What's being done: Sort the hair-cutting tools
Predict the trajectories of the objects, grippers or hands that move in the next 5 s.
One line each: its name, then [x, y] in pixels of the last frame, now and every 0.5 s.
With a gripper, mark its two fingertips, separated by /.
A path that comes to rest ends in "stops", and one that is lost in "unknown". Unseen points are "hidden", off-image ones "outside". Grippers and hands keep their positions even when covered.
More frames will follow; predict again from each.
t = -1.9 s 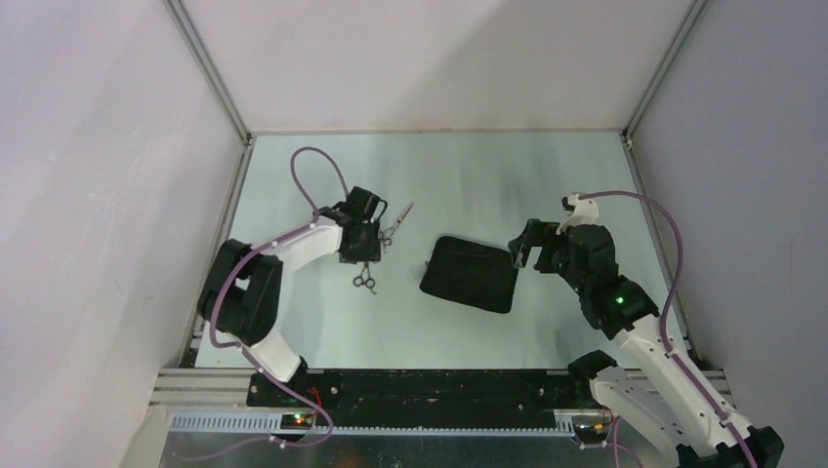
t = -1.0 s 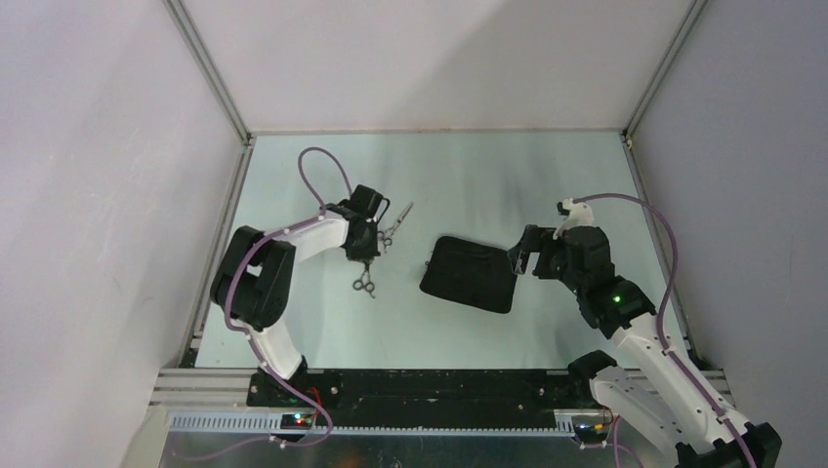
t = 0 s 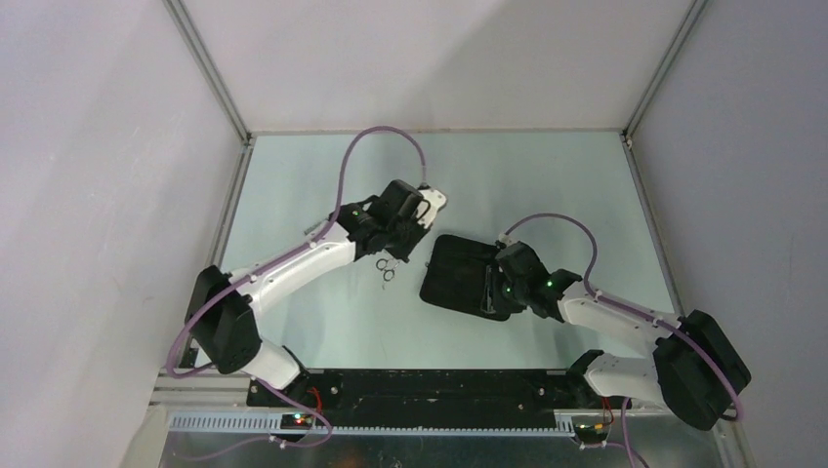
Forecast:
silver hair scissors: [395, 260] [416, 284] [421, 287] [421, 292] [418, 296] [420, 296] [425, 297] stops
robot's left gripper: [409, 248]/[409, 248] [432, 281]/[432, 281] [432, 285]/[432, 285] [432, 292]/[432, 292] [426, 298]/[426, 298] [432, 296]/[432, 296] [438, 295]/[438, 297] [429, 253]/[443, 274] [367, 271]/[393, 276] [377, 283]/[399, 284] [390, 294]/[402, 295]
robot's right gripper: [483, 306]/[492, 306] [492, 306]/[503, 309] [492, 305]/[502, 308] [495, 303]/[505, 306] [497, 302]/[507, 305] [497, 302]/[507, 305] [498, 303]/[508, 306] [499, 300]/[513, 304] [511, 296]/[528, 301] [514, 294]/[515, 294] [512, 292]/[512, 292]

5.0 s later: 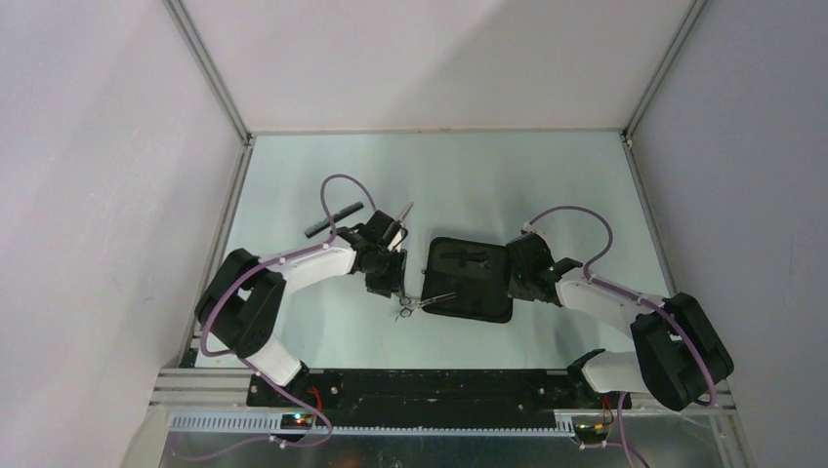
black zip case: [468, 279] [468, 279] [468, 279] [466, 270] [461, 271] [465, 263] [462, 262] [461, 258] [461, 258] [460, 260] [458, 267]
silver hair scissors: [423, 303] [423, 303] [423, 299] [427, 281] [426, 284] [427, 260] [426, 271] [427, 275] [428, 276] [430, 282] [434, 295]
robot's left gripper: [391, 294]/[403, 295] [397, 299]/[403, 300] [404, 292]/[404, 292] [407, 272]/[407, 272] [403, 274]/[403, 274] [410, 239]/[412, 241] [409, 266]/[413, 268] [399, 261]/[416, 268] [403, 246]/[419, 251] [414, 272]/[416, 273] [396, 293]/[409, 298]
robot's right gripper: [512, 292]/[512, 292] [512, 292]/[512, 292] [511, 292]/[511, 292] [502, 292]/[502, 292] [495, 292]/[495, 292] [488, 291]/[488, 291] [493, 287]/[500, 285] [490, 283]/[511, 282] [490, 288]/[502, 290] [503, 287]/[503, 287] [504, 284]/[504, 284]

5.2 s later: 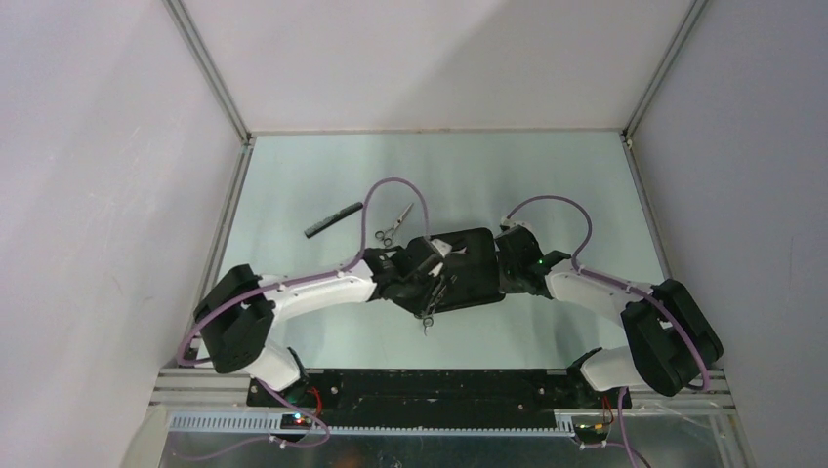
black zip case: [457, 270] [457, 270] [457, 270] [457, 268] [458, 261] [461, 256] stops
silver hair scissors: [436, 301] [436, 301] [437, 302] [435, 298] [430, 287] [429, 278] [426, 277] [426, 277] [426, 277] [426, 277] [425, 268]
robot's left gripper: [411, 301]/[424, 309] [417, 309]/[428, 317] [420, 314]/[429, 321] [420, 310]/[421, 311] [415, 292]/[416, 294] [412, 276]/[414, 280] [399, 259]/[407, 270] [388, 277]/[404, 282] [399, 281]/[407, 281] [401, 286]/[404, 286] [399, 271]/[399, 271]

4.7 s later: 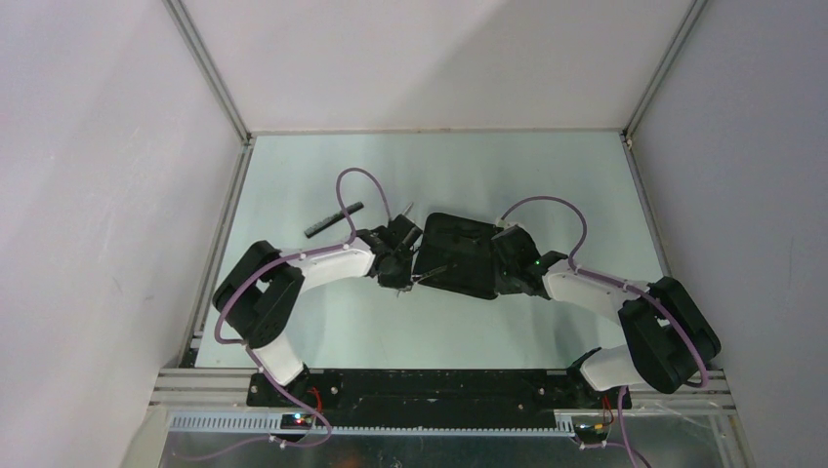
black zip case: [461, 256] [466, 253] [473, 252] [477, 251] [477, 251] [475, 254] [465, 268] [464, 282] stops
silver hair scissors: [426, 277] [424, 263] [432, 257] [438, 260] [439, 260] [436, 263] [429, 274] [427, 286] [427, 289] [427, 289] [434, 292]
robot's left gripper: [403, 286]/[403, 286] [401, 263]/[401, 263] [409, 261]/[409, 261] [413, 263]/[413, 263] [413, 264]/[413, 264] [411, 263]/[411, 263] [403, 268]/[403, 268] [402, 283]/[402, 283] [403, 286]/[403, 286] [404, 288]/[404, 288] [412, 290]/[412, 290]
robot's right gripper: [498, 286]/[498, 286] [497, 287]/[497, 287] [495, 288]/[495, 288] [494, 276]/[511, 275] [454, 273]/[465, 267] [438, 279]/[442, 275] [437, 296]/[437, 296] [441, 316]/[442, 315] [467, 272]/[481, 266] [507, 289]/[518, 290] [508, 291]/[508, 291]

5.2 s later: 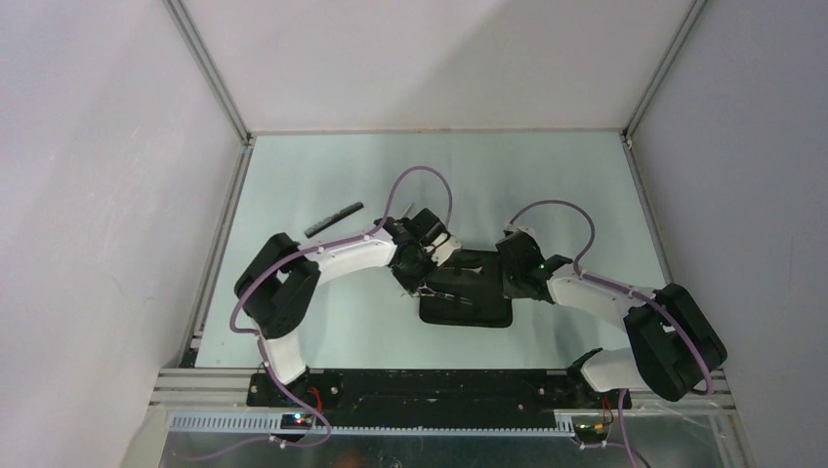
black zip case: [466, 288] [466, 288] [454, 289] [449, 289] stops
silver hair scissors: [437, 293] [444, 299] [453, 302] [454, 302] [449, 299] stops
silver hair scissors: [395, 226] [395, 226] [395, 226] [395, 226] [395, 226] [395, 226] [395, 226] [393, 228] [384, 244] [362, 296] [383, 300]
robot's left gripper: [414, 291]/[414, 291] [418, 296]/[418, 296] [423, 306]/[423, 306] [432, 307]/[432, 307] [421, 294]/[428, 298] [405, 268]/[427, 276] [373, 225]/[394, 228] [383, 223]/[399, 227] [383, 248]/[383, 248] [363, 301]/[363, 301] [377, 307]/[388, 302]
robot's right gripper: [508, 291]/[508, 291] [508, 291]/[508, 291] [499, 290]/[499, 290] [492, 291]/[492, 291] [491, 292]/[491, 292] [492, 294]/[498, 295] [499, 274]/[527, 279] [504, 275]/[534, 279] [505, 276]/[533, 279] [491, 287]/[516, 285] [471, 315]/[490, 308]

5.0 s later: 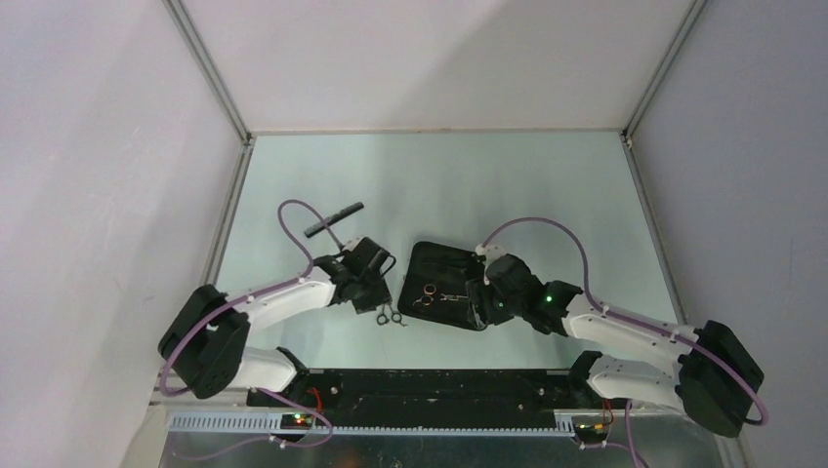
black zip case: [448, 286] [443, 279] [438, 272] stops
silver hair scissors: [448, 297] [444, 292] [440, 287] stops
silver hair scissors: [386, 300] [386, 300] [387, 300] [387, 300] [387, 300] [387, 300] [392, 308] [411, 315] [471, 287] [489, 292] [487, 295]
robot's left gripper: [375, 306]/[388, 301] [330, 265]/[356, 254] [294, 255]/[327, 247] [277, 253]/[313, 246] [254, 256]/[290, 244] [253, 256]/[290, 243] [253, 255]/[290, 243] [263, 253]/[298, 242] [325, 255]/[353, 251] [369, 258]/[389, 256] [384, 268]/[400, 267]
robot's right gripper: [469, 316]/[488, 309] [450, 317]/[465, 307] [426, 287]/[433, 281] [418, 291]/[433, 279] [370, 278]/[380, 272] [379, 294]/[387, 290] [382, 304]/[383, 303] [400, 308]/[401, 307] [467, 280]/[468, 279] [489, 288]/[489, 287] [485, 292]/[486, 291]

